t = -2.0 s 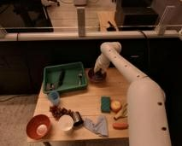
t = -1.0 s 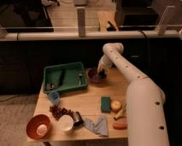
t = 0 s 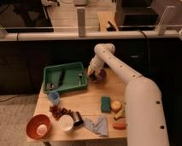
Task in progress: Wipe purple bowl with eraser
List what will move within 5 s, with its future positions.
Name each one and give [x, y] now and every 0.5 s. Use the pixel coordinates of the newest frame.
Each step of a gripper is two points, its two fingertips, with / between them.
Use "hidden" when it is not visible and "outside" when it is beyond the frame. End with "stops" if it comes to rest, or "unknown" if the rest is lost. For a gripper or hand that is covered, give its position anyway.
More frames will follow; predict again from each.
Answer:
dark eraser: [93, 76] [97, 74] [102, 73] [101, 74] [95, 76] [92, 77] [93, 76] [100, 74] stops
robot's right gripper: [90, 75]/[89, 75] [95, 73]/[94, 73] [100, 71]/[99, 71] [100, 71]/[99, 71] [93, 75]/[92, 75] [89, 76]/[88, 76] [91, 75]/[90, 75] [99, 72]/[98, 72] stops

